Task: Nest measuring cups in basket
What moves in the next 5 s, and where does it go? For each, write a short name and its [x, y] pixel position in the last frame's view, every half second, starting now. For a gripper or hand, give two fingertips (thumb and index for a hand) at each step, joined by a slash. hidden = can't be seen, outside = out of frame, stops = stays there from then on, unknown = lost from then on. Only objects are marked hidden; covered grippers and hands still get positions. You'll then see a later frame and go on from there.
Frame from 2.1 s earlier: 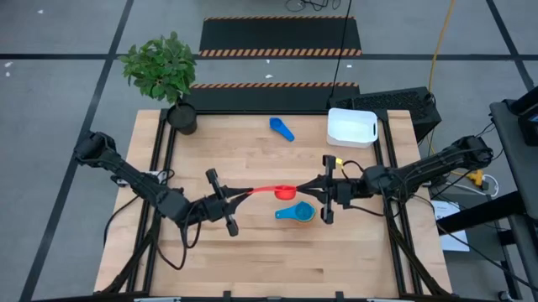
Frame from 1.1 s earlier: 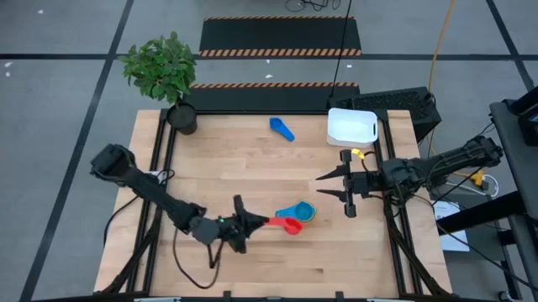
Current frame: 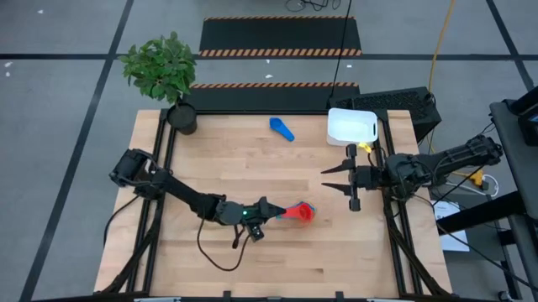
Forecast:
robot's left gripper: [286, 211]/[286, 212] [287, 210]/[287, 211] [285, 209]/[285, 210] [286, 208]/[281, 214] [286, 208]/[280, 218] [278, 202]/[272, 214] [274, 189]/[271, 202] [269, 156]/[271, 168] [269, 131]/[272, 144] [271, 124]/[271, 135] [275, 125]/[276, 136]
robot's right gripper: [322, 183]/[321, 173] [322, 183]/[321, 173] [322, 183]/[322, 173] [323, 181]/[323, 172] [325, 181]/[325, 171] [325, 180]/[325, 171] [325, 180]/[325, 171] [325, 180]/[325, 171] [322, 169]/[324, 160] stops

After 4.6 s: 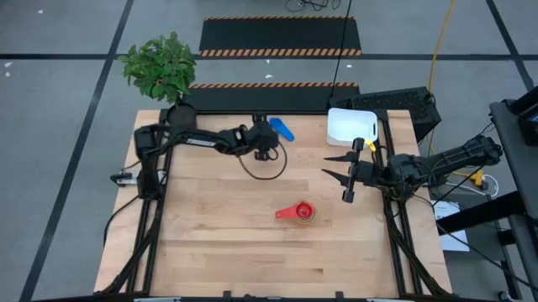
robot's left gripper: [270, 125]/[270, 136] [276, 124]/[277, 135] [278, 124]/[277, 135] [275, 122]/[276, 133] [275, 125]/[275, 135] [275, 131]/[275, 135] [273, 132]/[273, 136] [269, 132]/[269, 133] [271, 145]/[271, 145] [275, 136]/[275, 139] [284, 119]/[289, 126]
robot's right gripper: [322, 169]/[324, 160] [322, 170]/[324, 161] [325, 183]/[326, 173] [327, 189]/[328, 179] stops

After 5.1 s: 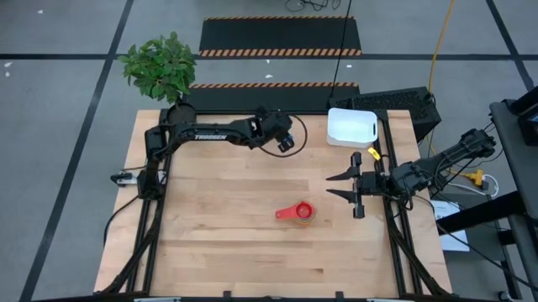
human hand: outside outside [238, 284]/[232, 271] [246, 274]/[235, 264] [256, 280]/[246, 268] [261, 284]/[250, 271] [260, 284]/[249, 273] [259, 285]/[248, 276] stops
robot's left gripper: [281, 118]/[286, 125] [259, 118]/[262, 127] [252, 113]/[250, 120] [259, 123]/[255, 128] [266, 124]/[262, 130] [274, 123]/[267, 132] [274, 128]/[267, 134] [268, 128]/[263, 132] [274, 129]/[269, 133] [273, 131]/[268, 135] [270, 134]/[266, 137]

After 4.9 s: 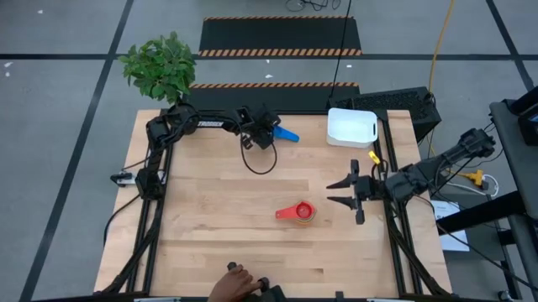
blue measuring cup: [283, 133] [282, 137] [280, 140] [281, 180] [284, 261] [283, 299] [282, 300] [296, 300] [297, 299] [299, 298] [309, 296]
robot's left gripper: [272, 133]/[267, 137] [263, 135]/[262, 136] [259, 139]/[259, 139] [269, 173]/[269, 174] [270, 280]/[270, 280] outside outside outside outside outside [305, 295]/[302, 300]
robot's right gripper: [327, 196]/[327, 187] [327, 196]/[327, 188] [328, 201]/[327, 193] [317, 202]/[317, 191] [313, 257]/[310, 241] [321, 299]/[313, 281] [307, 297]/[300, 280] [302, 300]/[294, 285] [302, 300]/[295, 287] [299, 295]/[297, 291] [302, 293]/[302, 293]

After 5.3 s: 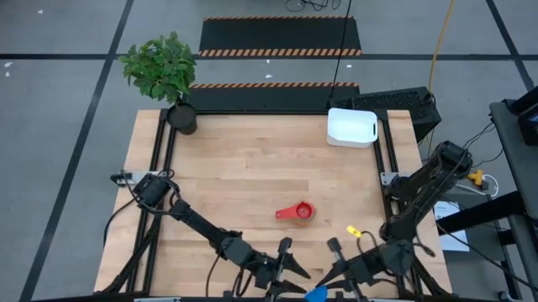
blue measuring cup: [315, 295] [321, 262] [306, 239] [297, 235] [296, 235] [295, 236] [296, 237] [297, 239] stops
robot's left gripper: [310, 281]/[306, 295] [291, 249]/[296, 267] [274, 239]/[280, 251] [276, 232]/[283, 252] [281, 228]/[285, 244] [279, 227]/[282, 242] [280, 228]/[283, 242] [281, 229]/[283, 244] [284, 231]/[286, 243] stops
robot's right gripper: [316, 289]/[316, 289] [328, 250]/[328, 250] [317, 229]/[317, 229] [298, 232]/[298, 232] [301, 230]/[301, 230] [306, 235]/[306, 235] [309, 239]/[309, 239] [310, 241]/[310, 241] stops

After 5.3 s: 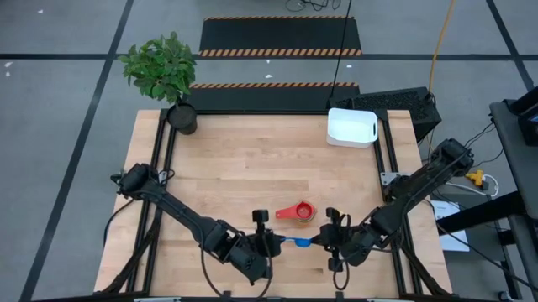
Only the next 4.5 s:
blue measuring cup: [298, 242] [295, 225] [290, 210] [298, 214] stops
robot's left gripper: [285, 238]/[285, 239] [285, 224]/[285, 224] [282, 213]/[282, 213] [290, 216]/[290, 216] [292, 213]/[291, 213] [292, 215]/[288, 220] [273, 200]/[269, 211] [256, 170]/[261, 183] [255, 181]/[255, 183] [251, 184]/[251, 184]
robot's right gripper: [309, 240]/[309, 240] [319, 233]/[320, 221] [330, 203]/[335, 190] [332, 192]/[337, 178] [334, 190]/[339, 176] [334, 190]/[339, 176] [334, 191]/[339, 178] [332, 192]/[335, 182] [338, 188]/[338, 188] [341, 187]/[341, 187]

